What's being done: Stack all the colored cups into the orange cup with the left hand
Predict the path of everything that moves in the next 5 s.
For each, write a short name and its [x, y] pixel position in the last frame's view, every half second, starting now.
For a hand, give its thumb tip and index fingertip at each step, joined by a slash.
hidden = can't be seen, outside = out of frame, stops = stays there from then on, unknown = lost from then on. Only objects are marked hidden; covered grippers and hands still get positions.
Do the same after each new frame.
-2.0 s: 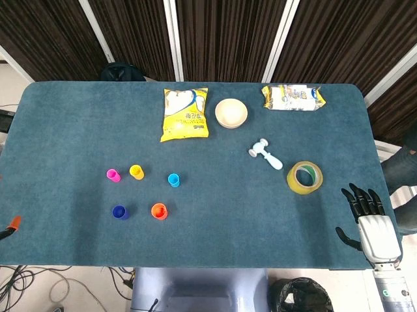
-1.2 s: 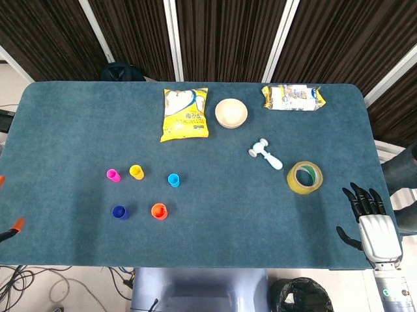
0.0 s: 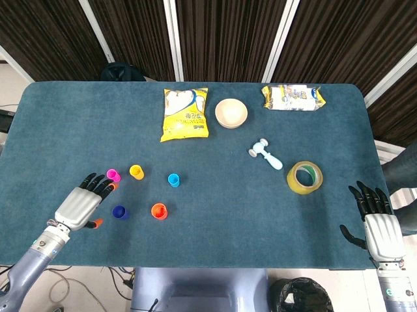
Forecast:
dark blue cup: [121, 213] [121, 213] [121, 213] [121, 213] [121, 213] [123, 203] [149, 198] [155, 205] [156, 208] [159, 211] [159, 211]
left robot hand: [102, 220]/[117, 185] [111, 223]/[128, 193] [114, 222]/[128, 198] [114, 220]/[126, 200] [116, 218]/[127, 202] [118, 209]/[128, 192] [143, 203]/[154, 187] [149, 210]/[161, 195] [150, 213]/[162, 197] [148, 211]/[166, 188] [138, 196]/[154, 168]

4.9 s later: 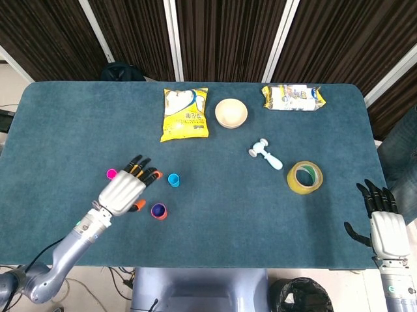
yellow cup: [137, 172] [137, 172] [137, 172] [137, 172] [137, 172] [137, 172] [142, 173] [157, 192] [161, 204] [159, 208] [158, 209]
left robot hand: [144, 201]/[161, 175] [122, 181]/[133, 150] [128, 181]/[139, 154] [132, 182]/[142, 159] [133, 181]/[141, 162] [134, 179]/[141, 163] [139, 179]/[146, 163] [152, 197]/[163, 183] [155, 210]/[167, 195] [153, 213]/[166, 199] [152, 215]/[169, 195]

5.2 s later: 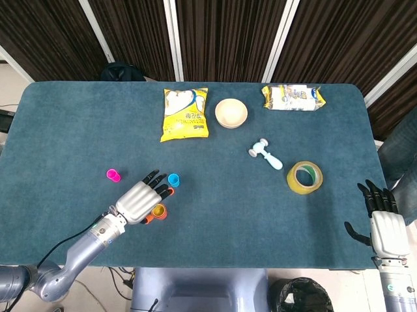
light blue cup: [174, 180] [174, 180] [174, 180] [174, 180] [174, 180] [173, 178] [166, 185] [154, 198] [152, 205] [157, 208] [159, 208]
left robot hand: [152, 216]/[173, 192] [158, 188]/[173, 160] [167, 183]/[180, 155] [171, 189]/[184, 168] [171, 186]/[181, 171] [171, 184]/[179, 170] [162, 190]/[172, 176] [150, 203]/[161, 189] [147, 211]/[159, 196] [153, 214]/[165, 200] [151, 211]/[166, 193]

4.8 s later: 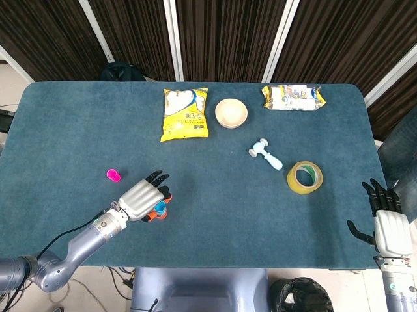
pink cup: [113, 175] [113, 175] [113, 175] [113, 175] [113, 175] [113, 175] [113, 175] [116, 174] [134, 181] [154, 199] [158, 203]
left robot hand: [155, 214]/[168, 200] [144, 208]/[163, 183] [117, 192]/[130, 166] [106, 183]/[115, 161] [108, 183]/[115, 166] [108, 182]/[115, 166] [109, 181]/[115, 167] [112, 179]/[117, 165] [129, 186]/[136, 172] [148, 203]/[158, 189] [151, 208]/[161, 194]
right robot hand: [348, 221]/[363, 183] [348, 221]/[363, 183] [346, 222]/[360, 184] [345, 222]/[359, 185] [345, 222]/[358, 185] [344, 223]/[357, 185] [343, 223]/[355, 185] [342, 224]/[355, 185] [343, 223]/[355, 185] [345, 222]/[358, 184] [346, 221]/[360, 183]

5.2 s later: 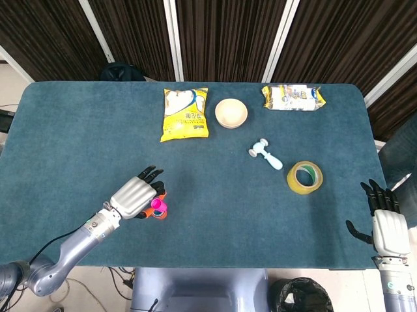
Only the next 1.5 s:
left robot hand: [152, 210]/[162, 196] [149, 211]/[160, 197] [149, 214]/[159, 200] [132, 206]/[147, 176]

